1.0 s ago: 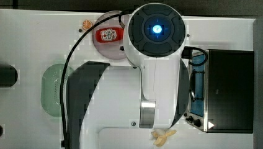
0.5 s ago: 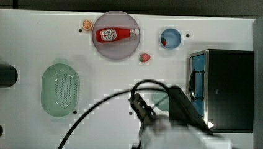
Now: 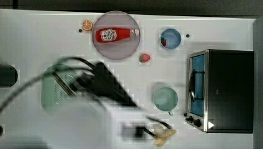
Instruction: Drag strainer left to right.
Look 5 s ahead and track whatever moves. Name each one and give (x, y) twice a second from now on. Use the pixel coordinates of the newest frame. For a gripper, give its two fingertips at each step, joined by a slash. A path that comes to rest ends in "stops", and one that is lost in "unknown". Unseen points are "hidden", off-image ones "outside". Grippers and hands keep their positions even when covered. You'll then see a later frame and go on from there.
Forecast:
green oval strainer: (60, 89) (60, 89) (60, 89) (60, 89) (64, 91) (70, 90) (85, 87) (102, 87) (118, 88) (133, 88) (143, 91)
gripper: (113, 111)/(91, 83) (60, 105)/(52, 85) (50, 107)/(46, 87) (60, 99)/(59, 82) (79, 102)/(79, 86) (83, 100)/(84, 84) (96, 95)/(97, 79) (118, 95)/(120, 79) (131, 96)/(132, 80) (144, 96)/(146, 79) (153, 98)/(154, 81)

